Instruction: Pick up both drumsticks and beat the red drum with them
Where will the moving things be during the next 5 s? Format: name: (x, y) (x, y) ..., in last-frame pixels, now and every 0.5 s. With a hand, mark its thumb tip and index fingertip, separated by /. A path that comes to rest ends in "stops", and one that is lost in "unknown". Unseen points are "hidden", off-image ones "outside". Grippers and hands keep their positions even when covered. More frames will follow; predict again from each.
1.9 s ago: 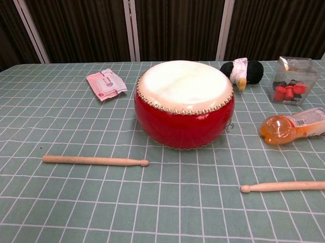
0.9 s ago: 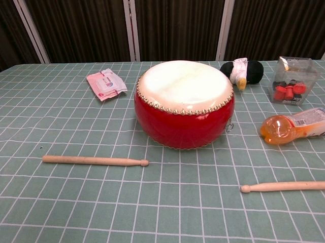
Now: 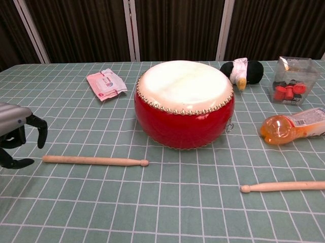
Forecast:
wooden drumstick: (95, 160) (95, 160) (94, 162) (89, 166) (78, 128) (59, 92) (40, 74) (40, 77) (40, 78) (39, 77) (38, 76)
left robot hand: (34, 161)/(40, 147) (61, 158)/(63, 150) (61, 165)/(62, 156) (57, 168)/(55, 160) (45, 133)/(41, 124) (22, 103)/(19, 93) (1, 91)/(0, 80) stops
right robot hand: outside outside outside outside outside outside outside (312, 180)/(307, 166) (321, 183)/(316, 170) (324, 186)/(322, 170) (324, 188)/(324, 170)

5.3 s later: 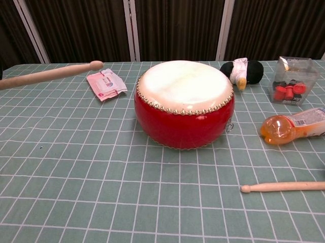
wooden drumstick: (38, 77) (36, 73) (58, 52) (94, 24) (109, 19) (103, 19) (100, 24) (136, 29) (123, 71) (132, 51) (133, 9)
wooden drumstick: (298, 186) (286, 153) (294, 73) (274, 51) (261, 34) (248, 61) (257, 61) (284, 27) (305, 20) (301, 11) (269, 16)
left robot hand: (0, 94)/(0, 83) (0, 91)/(0, 79) (23, 69)/(17, 56) (61, 39)/(55, 26) (77, 32)/(71, 20) (72, 32)/(67, 19) (69, 36)/(65, 23) (101, 40)/(98, 27) (89, 75)/(91, 65) (100, 53)/(102, 41) (101, 15)/(100, 7)
right robot hand: outside outside outside outside (296, 48)/(300, 37) (279, 76)/(282, 67) (287, 67)/(290, 56) outside outside outside (305, 25)/(309, 13)

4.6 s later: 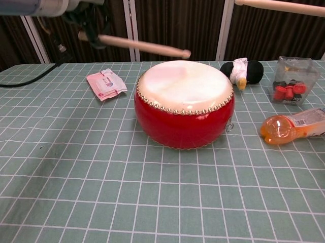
wooden drumstick: (135, 45) (133, 0) (123, 5) (129, 7) (161, 4) (129, 64) (132, 35) hidden hidden hidden (80, 42)
wooden drumstick: (300, 9) (261, 18) (252, 72) (270, 57) (291, 33) (302, 36) (296, 24) (266, 28) (264, 66) (279, 79) (304, 109)
left robot hand: (104, 47)/(105, 34) (100, 8)/(99, 0) (90, 15)/(87, 2) (95, 17)/(92, 4) (124, 17)/(122, 5) (96, 75)/(99, 62) (102, 46)/(102, 34) outside (75, 1)/(71, 0) (73, 8)/(69, 5) (53, 63)/(48, 45)
right robot hand: outside (305, 25)/(309, 13) (285, 72)/(282, 63) (304, 55)/(302, 45) outside outside outside (289, 45)/(292, 34) (296, 72)/(296, 62) (309, 77)/(308, 68) outside

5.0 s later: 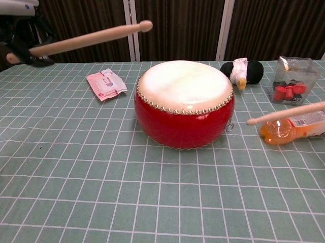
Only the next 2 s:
wooden drumstick: (80, 42) (72, 104) (71, 147) (67, 152) (54, 148)
wooden drumstick: (304, 109) (305, 149) (304, 172) (307, 177) (315, 187)
left robot hand: (53, 63)/(48, 45) (44, 118)/(36, 104) (44, 156)/(36, 144) (39, 168)/(48, 142) (20, 179)/(52, 131)

